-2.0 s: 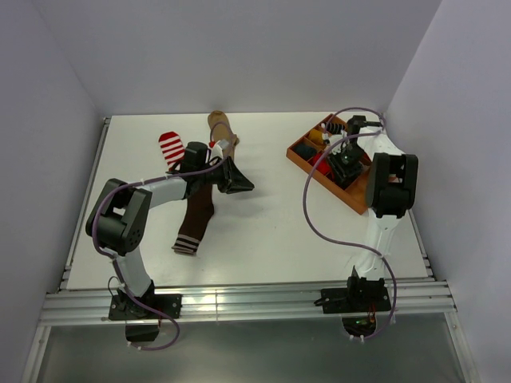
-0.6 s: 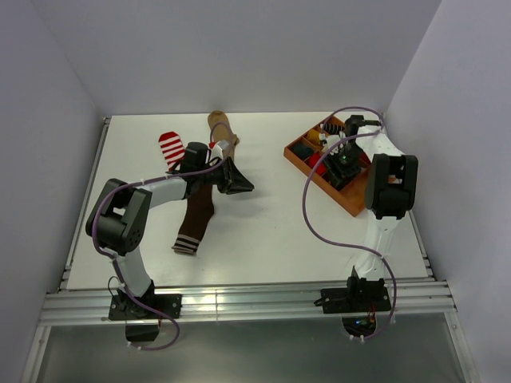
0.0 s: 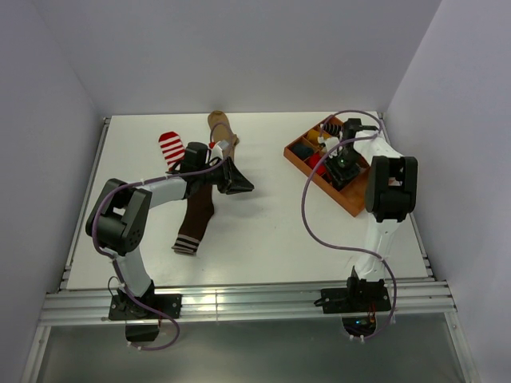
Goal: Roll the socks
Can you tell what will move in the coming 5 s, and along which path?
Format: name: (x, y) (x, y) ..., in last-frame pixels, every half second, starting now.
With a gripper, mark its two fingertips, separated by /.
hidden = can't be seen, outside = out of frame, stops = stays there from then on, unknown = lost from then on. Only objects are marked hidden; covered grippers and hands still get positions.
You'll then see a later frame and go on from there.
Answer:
robot's left gripper: (252, 189)/(253, 187) (251, 190)/(253, 188) (251, 190)/(253, 188) (251, 190)/(253, 188) (251, 190)/(253, 188) (251, 190)/(253, 188) (251, 190)/(253, 188) (251, 190)/(253, 188) (250, 190)/(253, 187) (230, 186)/(234, 183) (193, 201)/(196, 198)
robot's right gripper: (336, 190)/(344, 185) (337, 191)/(345, 184) (338, 188)/(347, 181) (338, 192)/(347, 183) (338, 194)/(347, 185) (338, 192)/(348, 183) (337, 187)/(346, 180) (336, 193)/(344, 187) (336, 187)/(347, 179) (337, 180)/(349, 172) (334, 172)/(346, 164)

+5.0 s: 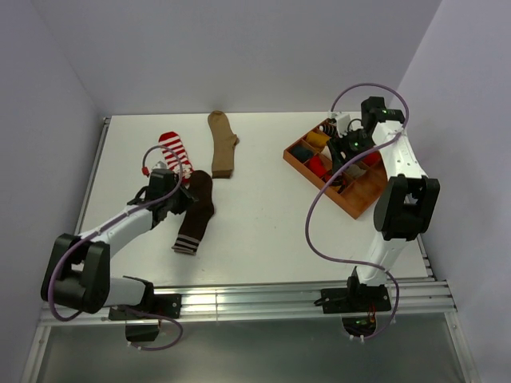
dark brown sock with striped cuff: (197, 212) (206, 207) (246, 204) (259, 203) (259, 204) stops
tan sock: (224, 144) (224, 144) (232, 141) stops
robot's left gripper: (193, 202)/(196, 199) (205, 203)/(208, 200) (248, 200)/(251, 198) (259, 200)/(265, 197) (238, 174)/(244, 169) (181, 148)/(187, 141) (178, 150)/(184, 143) (178, 150)/(184, 143) (179, 157)/(185, 151) (197, 177)/(199, 176) (230, 206)/(233, 205)
robot's right gripper: (334, 172)/(346, 164) (332, 176)/(344, 169) (332, 176)/(343, 169) (319, 179)/(330, 170) (299, 190)/(309, 178) (255, 225)/(262, 210) (245, 248)/(249, 232) (247, 246)/(249, 237) (251, 244)/(251, 242) (257, 241)/(258, 240) (263, 243)/(263, 243)

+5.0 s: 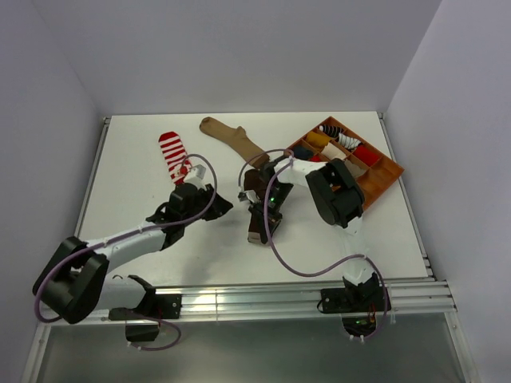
robot's left gripper: (229, 205)/(231, 204) (249, 219)/(254, 221) (252, 231)/(257, 233) (254, 236)/(259, 238) (256, 238)/(256, 238) (257, 238)/(257, 238) (251, 239)/(251, 239) (249, 246)/(249, 246) (249, 241)/(249, 241) stops
robot's right gripper: (263, 243)/(264, 242) (263, 245)/(264, 245) (264, 243)/(265, 243) (265, 241)/(266, 241) (265, 241)/(266, 241) (264, 240)/(267, 239) (271, 218)/(277, 213) (269, 228)/(273, 215) (263, 256)/(261, 241) (256, 251)/(254, 237) (254, 248)/(253, 239)

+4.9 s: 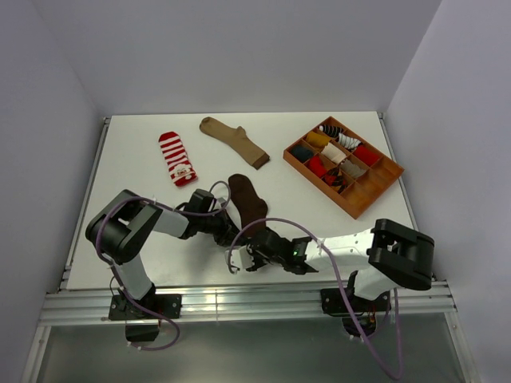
dark brown sock with striped cuff: (250, 210) (249, 211) (252, 215) (253, 215) (254, 214) (255, 215) (255, 215) (255, 215) (255, 216) (253, 219) (251, 223)
robot's left gripper: (249, 241)/(249, 241) (247, 244)/(247, 243) (235, 220)/(239, 217) (214, 221)/(214, 221) (235, 224)/(235, 224) (249, 235)/(254, 236) (254, 236)/(257, 237) (256, 235)/(256, 235) (255, 235)/(255, 235) (251, 241)/(251, 241) (251, 246)/(251, 246)
robot's right gripper: (255, 250)/(253, 238) (253, 246)/(252, 242) (262, 253)/(261, 250) (258, 245)/(258, 242) (258, 242)/(258, 240) (258, 243)/(259, 242) (259, 241)/(260, 240) (260, 241)/(261, 239) (266, 226)/(268, 224) (282, 213)/(285, 206) (270, 248)/(268, 234)

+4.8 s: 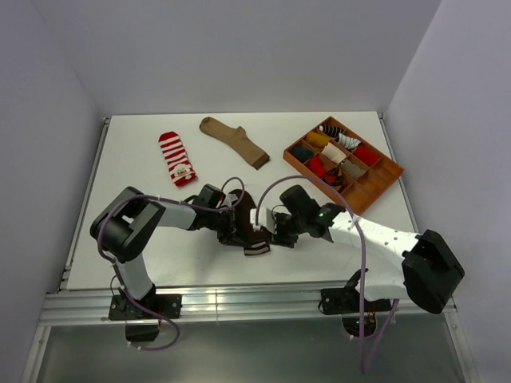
dark brown sock with striped cuff: (251, 223) (251, 223) (251, 223) (251, 223) (256, 223) (259, 223) (261, 221) (262, 219) (264, 218) stops
robot's left gripper: (250, 245)/(250, 245) (250, 247)/(250, 247) (250, 247)/(250, 247) (247, 245)/(247, 245) (238, 231)/(240, 230) (231, 226)/(231, 226) (244, 225)/(245, 225) (258, 235)/(261, 235) (261, 234)/(266, 236) (263, 234)/(268, 235) (266, 235)/(266, 235)
robot's right gripper: (273, 243)/(273, 229) (264, 259)/(261, 244) (263, 257)/(260, 247) (260, 254)/(258, 250) (264, 253)/(264, 251) (267, 251)/(267, 249) (266, 247)/(266, 246) (268, 242)/(268, 241) (269, 237)/(270, 237) (272, 233)/(272, 233) (275, 235)/(275, 235)

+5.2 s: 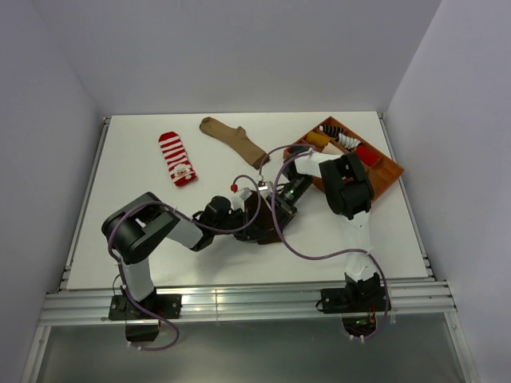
robot's left gripper: (266, 236)/(267, 236) (267, 237)/(267, 237) (264, 240)/(264, 240) (261, 242)/(261, 242) (260, 246)/(260, 245) (259, 248)/(260, 247) (258, 247)/(259, 247) (256, 246)/(257, 246) (248, 238)/(250, 237) (243, 232)/(246, 232) (258, 233)/(264, 236)
robot's right gripper: (276, 233)/(277, 233) (277, 225)/(279, 223) (282, 219)/(284, 212) (276, 243)/(276, 228) (271, 255)/(268, 240) (268, 250)/(267, 244) (267, 250)/(266, 246) (266, 250)/(266, 246) (271, 244)/(270, 241) stops

